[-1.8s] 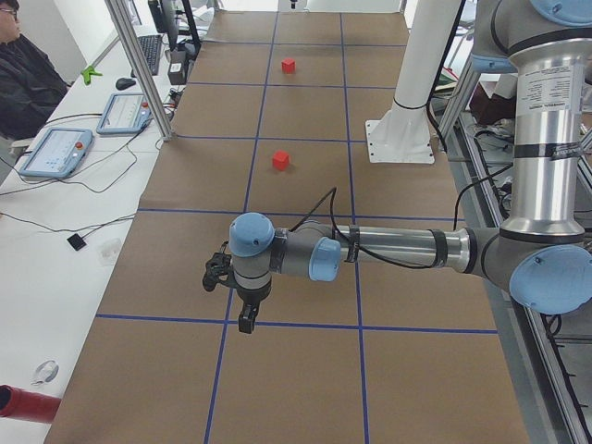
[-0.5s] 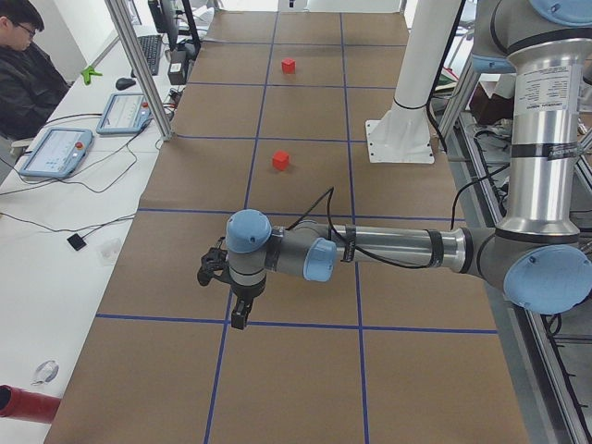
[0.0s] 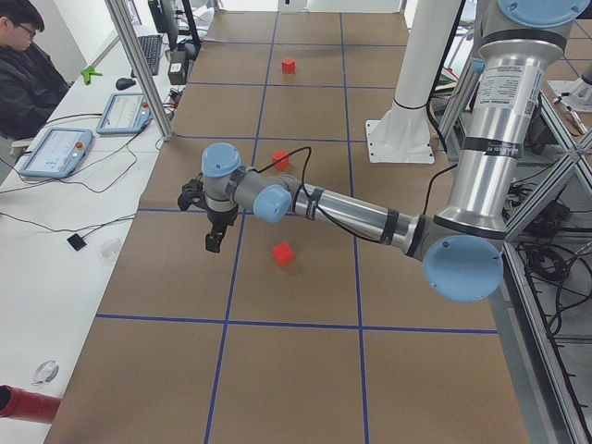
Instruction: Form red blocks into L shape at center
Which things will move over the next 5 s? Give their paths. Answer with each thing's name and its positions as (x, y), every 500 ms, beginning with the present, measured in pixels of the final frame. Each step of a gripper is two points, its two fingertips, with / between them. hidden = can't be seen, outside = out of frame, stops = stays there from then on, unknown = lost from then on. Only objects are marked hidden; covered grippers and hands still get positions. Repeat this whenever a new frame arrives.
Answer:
red cube: (280, 160) (280, 160) (280, 160) (280, 160) (280, 160) (280, 160) (279, 158) (275, 152) (272, 146) (268, 141) (265, 135)
robot's left gripper: (220, 235)/(232, 212) (244, 176)/(250, 155) (269, 157)/(275, 139) (280, 156)/(286, 140) (279, 160)/(286, 145) (278, 164)/(285, 149) (278, 168)/(284, 153) (279, 163)/(282, 154) (269, 149)/(272, 141) (260, 137)/(261, 128) (262, 138)/(264, 130)

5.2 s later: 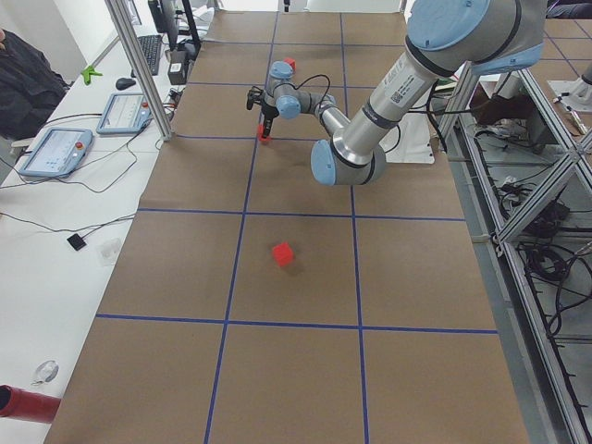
robot's left gripper: (264, 138)/(265, 129) (265, 138)/(266, 129) (265, 138)/(267, 129) (266, 138)/(267, 129) (266, 138)/(268, 130) (266, 140)/(269, 126) (262, 130)/(265, 115) (261, 131)/(265, 115) (262, 139)/(266, 122) (261, 141)/(265, 125) (262, 144)/(266, 128)
robot's right gripper: (287, 13)/(288, 7) (287, 13)/(288, 7) (287, 13)/(288, 7) (287, 13)/(288, 7) (287, 13)/(288, 7) (287, 13)/(288, 7) (280, 13)/(281, 7) (278, 37)/(275, 30) (281, 54)/(274, 46) (286, 61)/(277, 54) (288, 65)/(279, 58)

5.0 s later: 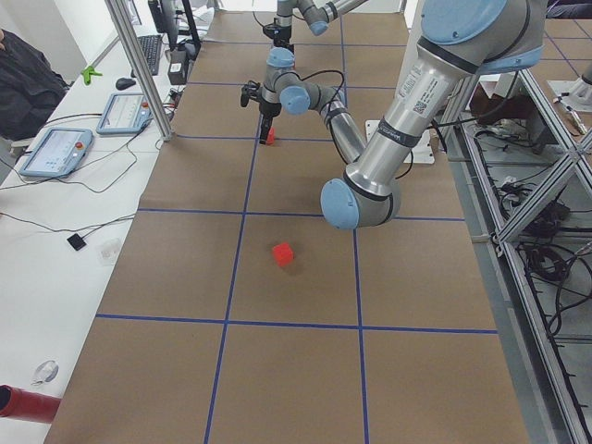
red cube: hidden hidden hidden hidden hidden hidden (280, 74) (284, 94) (287, 114) (289, 128) (288, 129)
robot's left gripper: (262, 144)/(266, 128) (262, 145)/(266, 129) (262, 145)/(266, 129) (262, 146)/(266, 130) (262, 146)/(265, 130) (259, 157)/(265, 142) (247, 182)/(256, 166) (237, 207)/(249, 189) stops
robot's right gripper: (288, 65)/(279, 58) (291, 69)/(282, 62) (295, 71)/(286, 64) (296, 71)/(288, 65) (293, 68)/(288, 65) (287, 67)/(282, 64) (284, 92)/(281, 89) (295, 120)/(295, 114) (295, 134)/(295, 127) (292, 136)/(292, 129) (290, 138)/(291, 130)

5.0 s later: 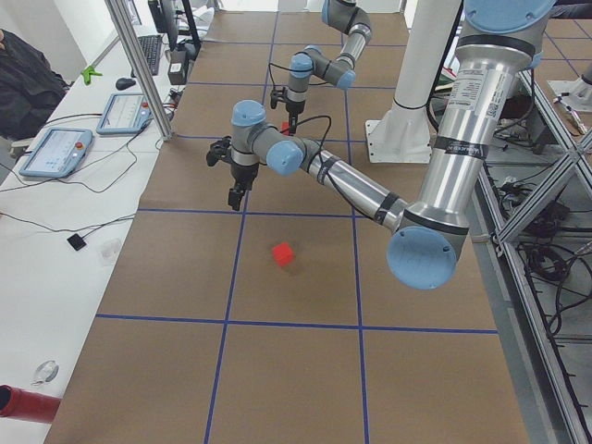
robot's left gripper: (236, 209)/(248, 190) (236, 209)/(248, 190) (236, 210)/(248, 191) (236, 210)/(248, 191) (236, 210)/(248, 191) (236, 210)/(248, 191) (236, 210)/(248, 191) (236, 210)/(248, 191) (246, 229)/(254, 208) (260, 252)/(258, 229) (272, 259)/(264, 238)
robot's right gripper: (290, 138)/(290, 130) (285, 138)/(286, 130) (284, 139)/(284, 131) (283, 141)/(284, 133) (283, 141)/(283, 133) (281, 140)/(281, 132) (281, 140)/(281, 131) (281, 141)/(281, 127) (275, 134)/(275, 121) (272, 123)/(272, 111) (272, 121)/(272, 109)

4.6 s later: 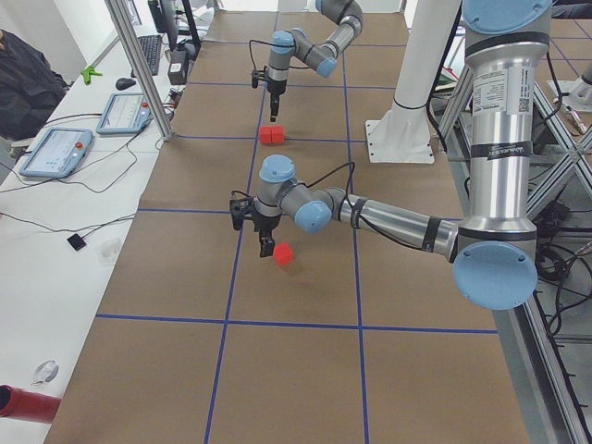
red cube: (282, 253) (282, 253) (282, 253) (280, 251) (271, 240) (259, 225) (240, 200) (245, 181) (257, 162) (259, 152) (254, 147)
robot's left gripper: (262, 255)/(257, 232) (275, 260)/(266, 239) (282, 263)/(273, 243) (283, 263)/(275, 244) (280, 257)/(275, 246) (257, 227)/(251, 216) (239, 201)/(231, 193) (246, 177)/(236, 171) (265, 160)/(254, 157) (266, 152)/(254, 151) (261, 148)/(249, 147)
robot's right gripper: (272, 122)/(272, 110) (272, 121)/(272, 109) (273, 121)/(272, 109) (273, 121)/(272, 109) (272, 120)/(272, 109) (271, 109)/(271, 99) (271, 83)/(270, 72) (278, 64)/(275, 53) (284, 58)/(281, 49) stops

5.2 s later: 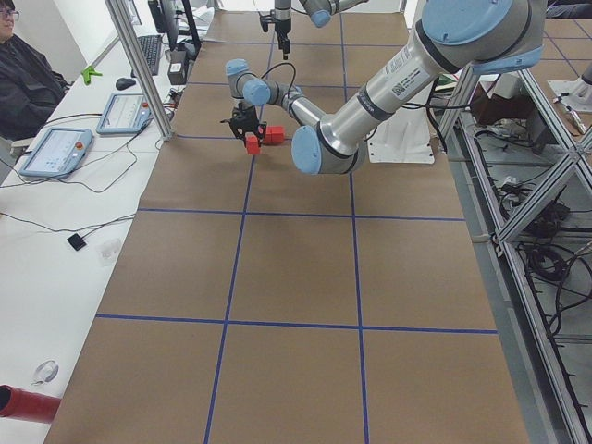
red cube: (253, 145) (257, 143) (259, 142) (261, 142) stops
robot's left gripper: (260, 147)/(248, 147) (263, 143)/(251, 144) (269, 143)/(257, 143) stops

